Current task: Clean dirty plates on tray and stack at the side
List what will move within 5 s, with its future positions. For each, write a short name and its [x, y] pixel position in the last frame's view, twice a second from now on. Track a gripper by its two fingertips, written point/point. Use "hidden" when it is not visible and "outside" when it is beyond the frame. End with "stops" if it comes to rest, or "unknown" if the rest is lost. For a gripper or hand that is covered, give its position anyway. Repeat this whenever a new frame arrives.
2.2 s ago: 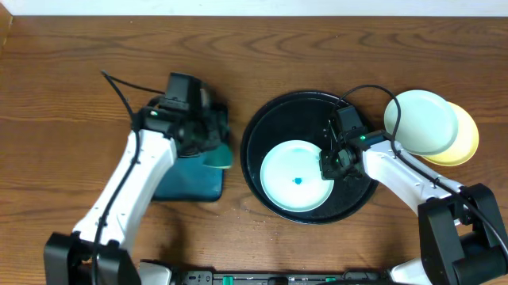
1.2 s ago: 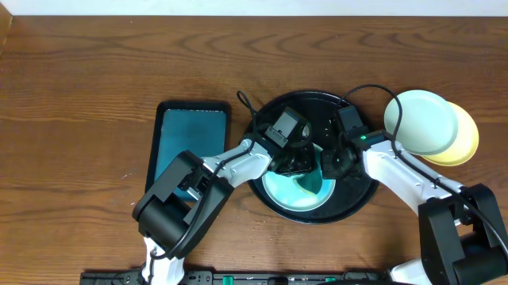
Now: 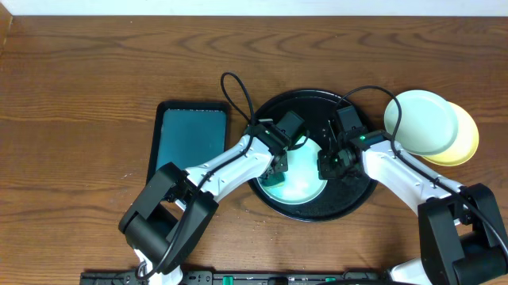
green and yellow sponge: [274, 175] [282, 175] [282, 175] [254, 155] [201, 156] [186, 157] [186, 152] stops
mint green plate: [292, 169] [293, 169] [294, 171] [294, 170] [302, 162] [309, 146] [312, 141] [314, 142] [315, 139] [339, 128] [362, 116]
robot's left gripper: [261, 162]/[263, 162] [310, 163]/[312, 163] [265, 167]/[267, 167] [242, 139]/[245, 139] [177, 143]/[180, 142] [179, 150]/[193, 146] [167, 150]/[197, 142] stops
robot's right gripper: [327, 171]/[327, 171] [329, 169]/[329, 169] [330, 169]/[330, 169] [329, 169]/[329, 169] [338, 144]/[338, 144] [341, 135]/[341, 135] [337, 135]/[337, 135] [334, 137]/[334, 137] [334, 136]/[334, 136] [334, 135]/[334, 135] [349, 127]/[349, 127]

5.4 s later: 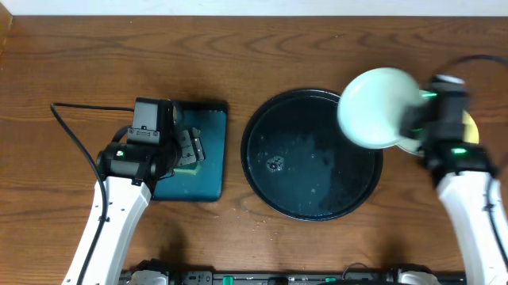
mint green plate: [379, 108] [421, 105] [441, 121] [444, 132] stops
mint green plate: [421, 123] [421, 123] [438, 128] [443, 132] hidden hidden hidden hidden hidden hidden hidden
robot's left gripper: [167, 150]/[198, 142] [167, 150]/[198, 142] [167, 150]/[198, 142] [167, 150]/[198, 142] [167, 150]/[198, 142] [167, 150]/[198, 142] [167, 150]/[198, 142] [167, 150]/[198, 142] [167, 150]/[198, 142] [167, 150]/[198, 142] [154, 156]/[187, 148]
robot's right gripper: [422, 112]/[422, 112] [455, 123]/[455, 123] [465, 148]/[465, 148] [462, 94]/[481, 111] [369, 143]/[399, 147] [354, 149]/[390, 139] [351, 156]/[395, 140] [358, 169]/[401, 158] stops

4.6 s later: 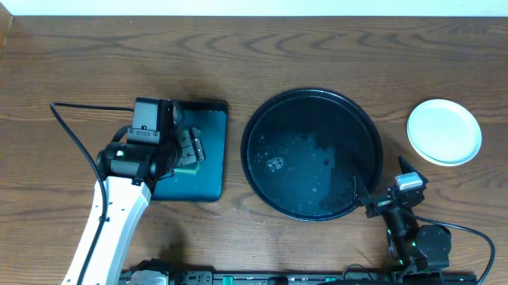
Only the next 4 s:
robot's left gripper: [167, 150]/[198, 142] [150, 150]/[183, 141] [139, 161]/[170, 154] [141, 164]/[171, 157] stops

